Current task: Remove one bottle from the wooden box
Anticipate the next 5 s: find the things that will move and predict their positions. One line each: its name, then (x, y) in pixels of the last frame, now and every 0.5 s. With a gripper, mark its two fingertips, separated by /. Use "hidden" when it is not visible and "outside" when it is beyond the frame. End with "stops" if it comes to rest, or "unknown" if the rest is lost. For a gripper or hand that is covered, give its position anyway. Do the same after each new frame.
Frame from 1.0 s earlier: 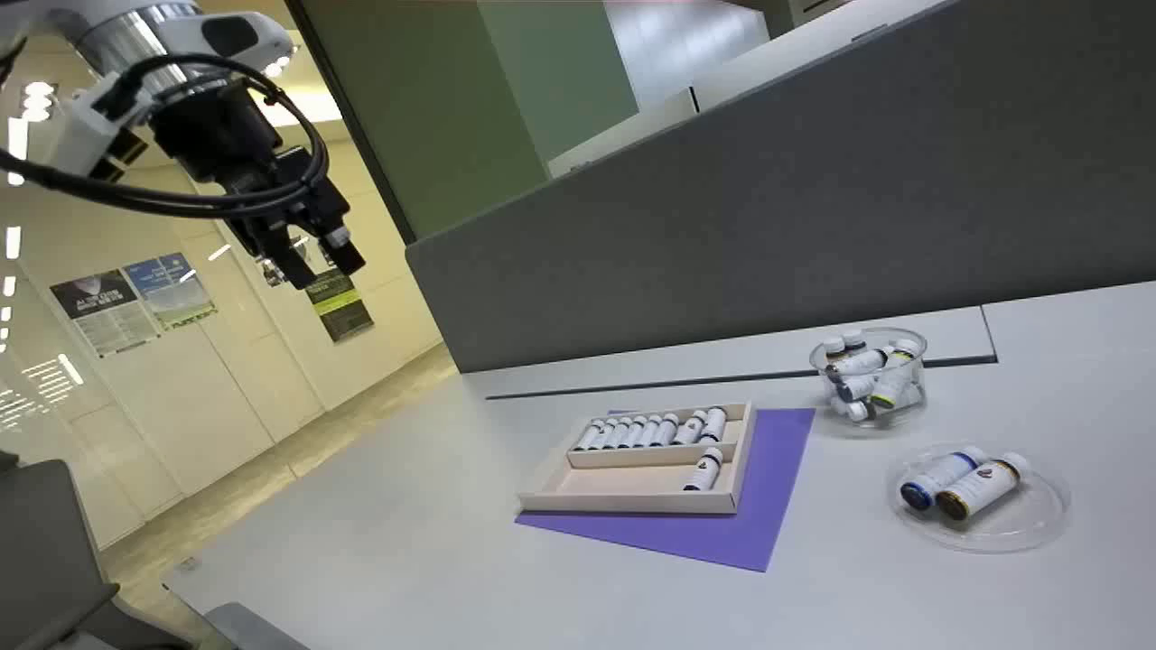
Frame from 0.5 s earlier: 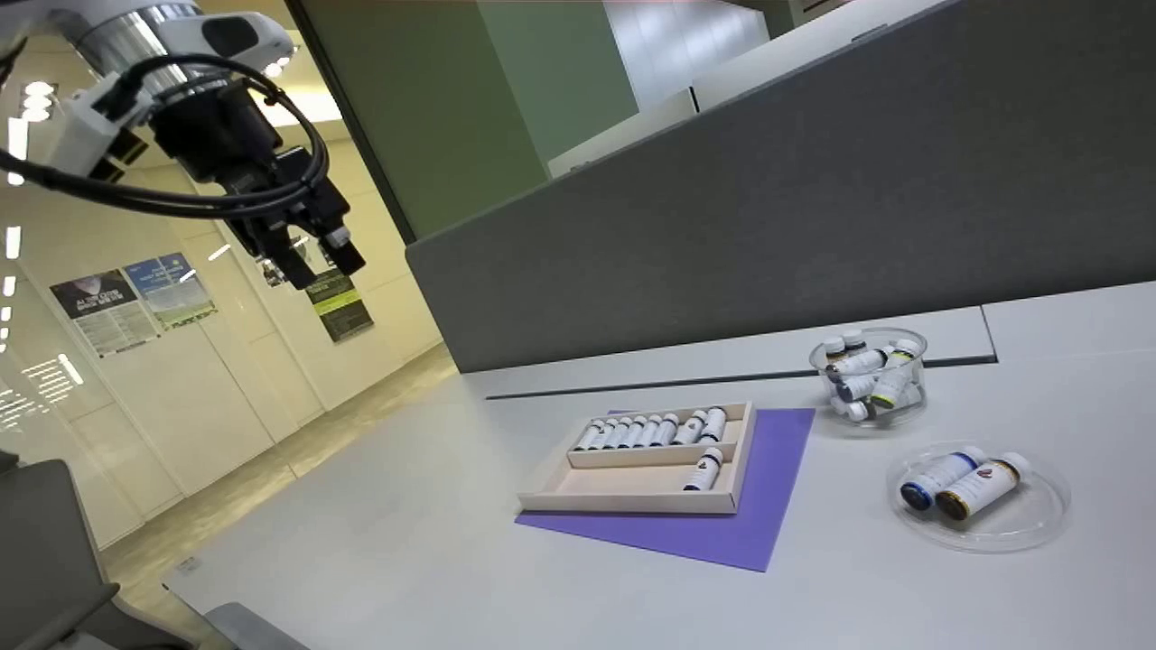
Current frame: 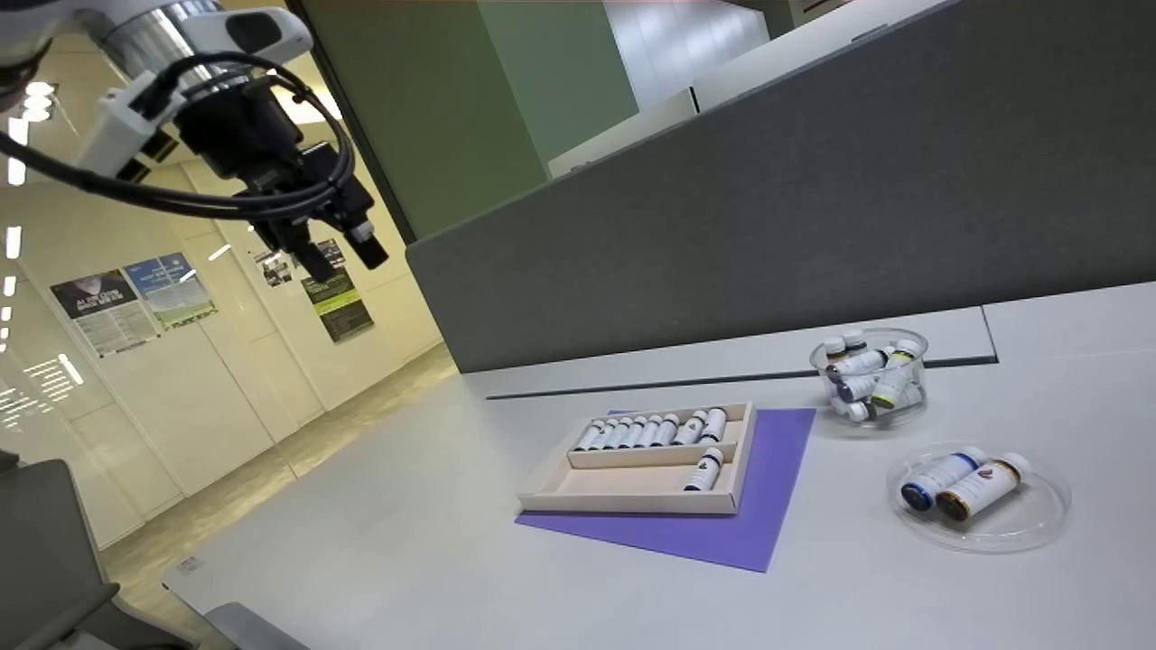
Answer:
small white-labelled bottle: (704, 469) (704, 469) (704, 469) (704, 469) (704, 469) (704, 469) (704, 469) (702, 471) (689, 475) (666, 475) (691, 401)
gripper: (380, 260)/(331, 275) (558, 272)/(488, 284) (710, 310)/(635, 333) (715, 310)/(641, 332) (728, 377)/(656, 392) (720, 429)/(651, 436) (709, 462)/(641, 466) (712, 480)/(643, 480) (701, 487)/(657, 487) (674, 494)/(659, 492) (694, 409)/(679, 406)

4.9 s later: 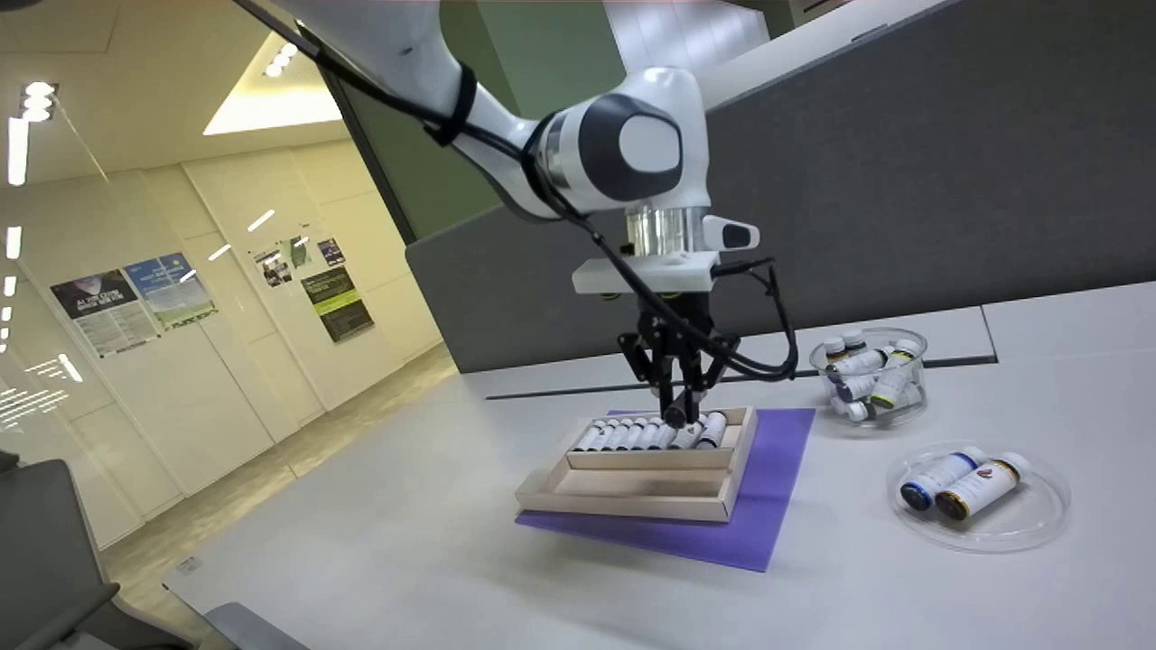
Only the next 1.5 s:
small white-labelled bottle: (677, 408) (777, 354) (846, 354) (867, 367)
gripper: (689, 420)/(673, 418) (788, 359)/(771, 358) (870, 351)/(851, 352) (894, 333)/(841, 336)

